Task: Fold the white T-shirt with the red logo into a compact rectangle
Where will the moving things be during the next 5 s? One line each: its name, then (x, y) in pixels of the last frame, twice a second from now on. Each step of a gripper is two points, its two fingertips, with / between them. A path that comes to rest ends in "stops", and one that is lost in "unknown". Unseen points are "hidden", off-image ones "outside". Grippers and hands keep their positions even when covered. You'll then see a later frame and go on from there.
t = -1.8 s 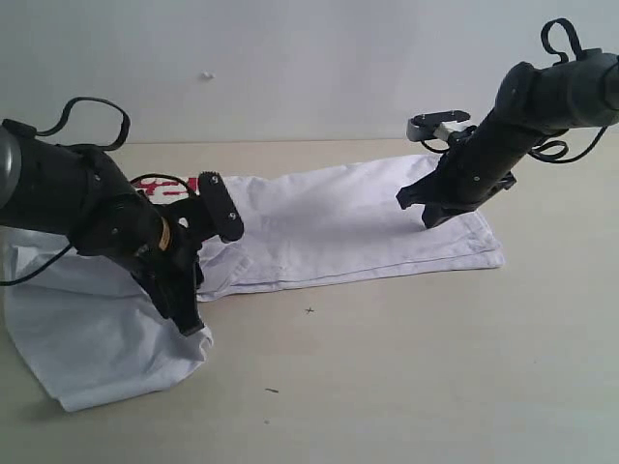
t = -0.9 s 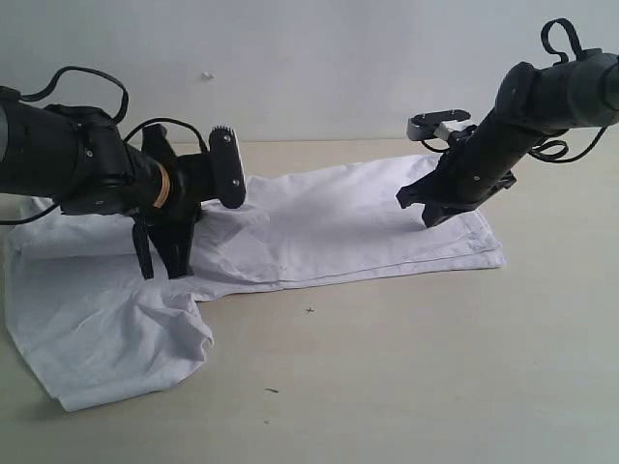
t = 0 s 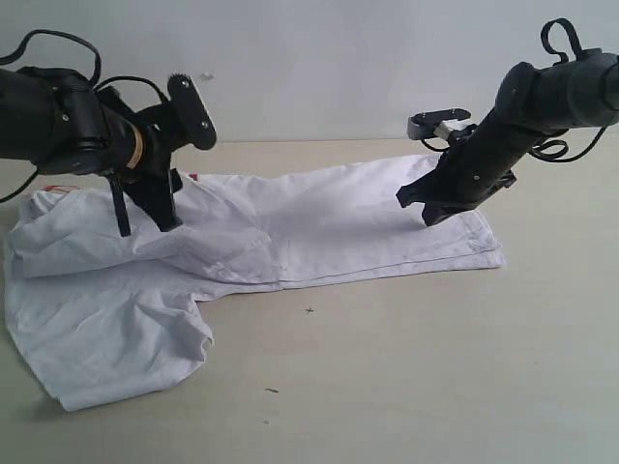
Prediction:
robot's left gripper: (153, 154)/(170, 188) (156, 136)/(164, 142) (149, 244)/(149, 244) (141, 288)/(141, 289) (175, 184)/(192, 194) (138, 191)/(161, 202) (202, 185)/(211, 198) (259, 224)/(260, 259) (239, 247)/(265, 279) (241, 212)/(272, 239) (199, 160)/(229, 183)

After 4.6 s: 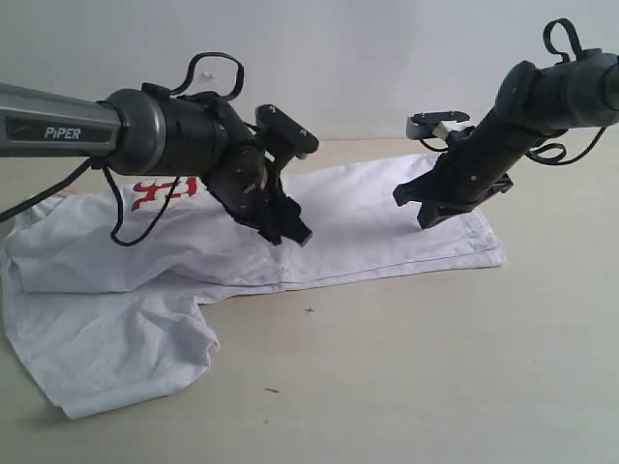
white T-shirt with red logo: (224, 263) (224, 263) (224, 263) (224, 263) (225, 261) (235, 252) (250, 236) stops
robot's left gripper: (243, 201)/(279, 228) (188, 160)/(220, 175) (166, 217)/(195, 227) (159, 353)/(196, 389) (135, 350)/(167, 395) (149, 350)/(151, 353) (188, 198)/(188, 201) (177, 127)/(190, 177) (174, 164)/(176, 165) (173, 231)/(173, 232) (183, 207)/(183, 207)

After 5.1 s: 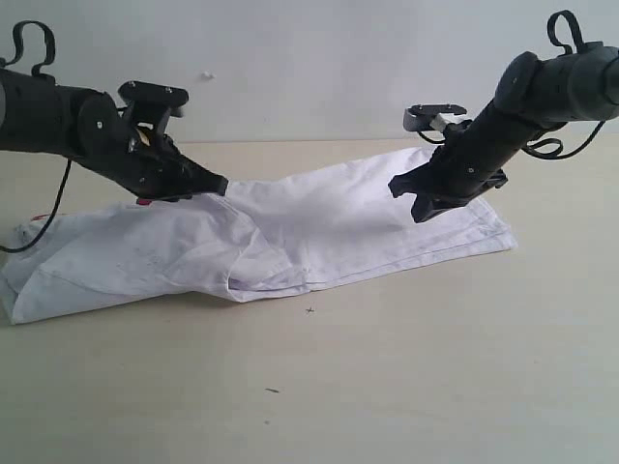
white T-shirt with red logo: (251, 238) (251, 238) (251, 238) (251, 238) (251, 238) (251, 238) (251, 238) (253, 238) (261, 239) (281, 205) (354, 207)
robot's left gripper: (186, 193)/(187, 193) (188, 175)/(189, 175) (232, 226)/(233, 226) (207, 181)/(207, 181) (174, 210)/(174, 210) (3, 202)/(47, 194) outside/(6, 234) (5, 258)/(42, 236) (48, 265)/(51, 263) (136, 108)/(140, 105) (343, 99)/(375, 82)
robot's right gripper: (418, 218)/(419, 218) (418, 218)/(419, 218) (418, 223)/(418, 223) (418, 222)/(418, 222) (418, 221)/(418, 221) (416, 218)/(416, 218) (416, 218)/(416, 218) (415, 219)/(416, 219) (413, 215)/(413, 215) (387, 130)/(403, 131) (417, 20)/(456, 31)

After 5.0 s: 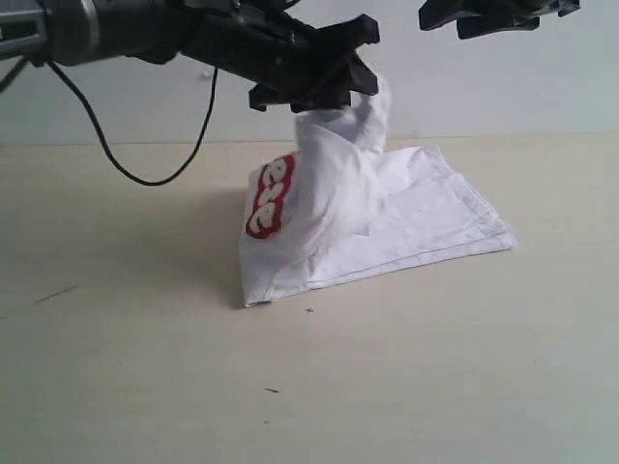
white T-shirt with red logo: (354, 207) (372, 226) (372, 226) (372, 226) (370, 226) (368, 220) (393, 201) (389, 207) (392, 208) (372, 217) (307, 256)
robot's left gripper: (343, 99)/(375, 82) (299, 74)/(343, 55) (222, 64)/(269, 55) (221, 64)/(268, 56) (218, 66)/(262, 60) (211, 67)/(232, 66) (206, 60)/(228, 58) (307, 205)/(308, 205) (321, 211)/(321, 211) (192, 91)/(193, 91) (122, 38)/(122, 37)
robot's right gripper: (417, 20)/(456, 31) (428, 86)/(465, 94) (440, 196)/(474, 205) (441, 210)/(475, 218) (437, 225)/(461, 229) (446, 147)/(448, 147) (462, 138)/(493, 126) (469, 181)/(470, 181) (422, 169)/(422, 169) (354, 222)/(355, 222) (266, 255)/(266, 255)

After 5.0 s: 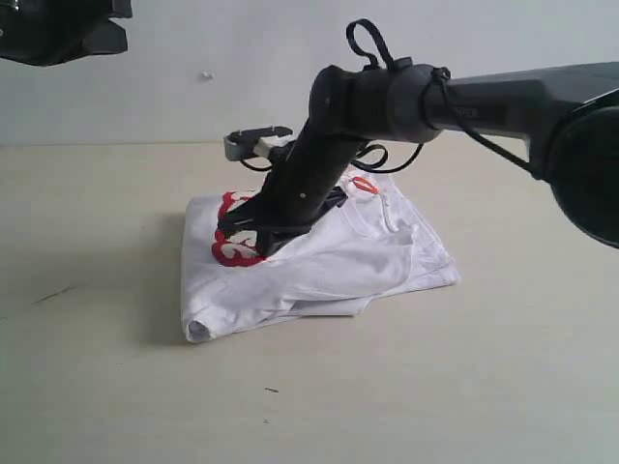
white T-shirt with red logo: (307, 256) (307, 256) (287, 261) (267, 268) stops
robot's left gripper: (122, 38)/(122, 37) (79, 19)/(80, 19) outside outside outside outside stops
robot's right gripper: (266, 255)/(266, 255) (346, 218)/(350, 218) (336, 288)/(337, 288) (330, 276)/(334, 275) (366, 234)/(410, 232) (345, 235)/(386, 235) (350, 243)/(389, 239) (362, 246)/(402, 239) (350, 250)/(389, 240) (352, 251)/(390, 239) (361, 258)/(364, 257)

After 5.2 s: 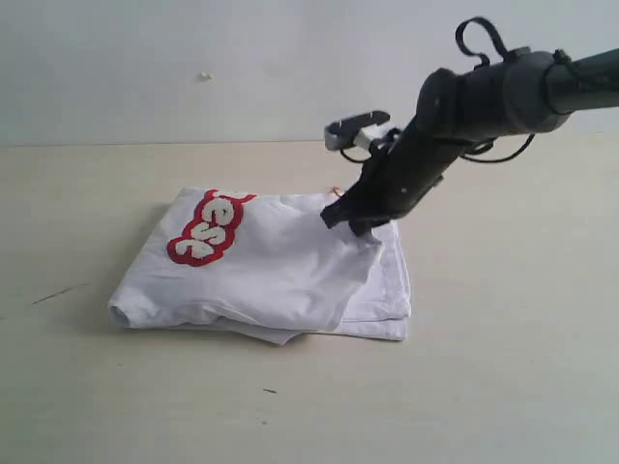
white T-shirt with red logo: (267, 267) (295, 258) (317, 251) (316, 251) (313, 251) (309, 249) (287, 265) (264, 281) stops
robot's right gripper: (358, 227)/(361, 226) (401, 152)/(407, 148) (450, 185)/(474, 169) (358, 238)/(358, 238) (337, 262)/(337, 262) (248, 251)/(249, 251) (209, 306)/(209, 306) (280, 239)/(281, 239) (353, 271)/(353, 271) (369, 221)/(405, 213) (354, 247)/(387, 243)

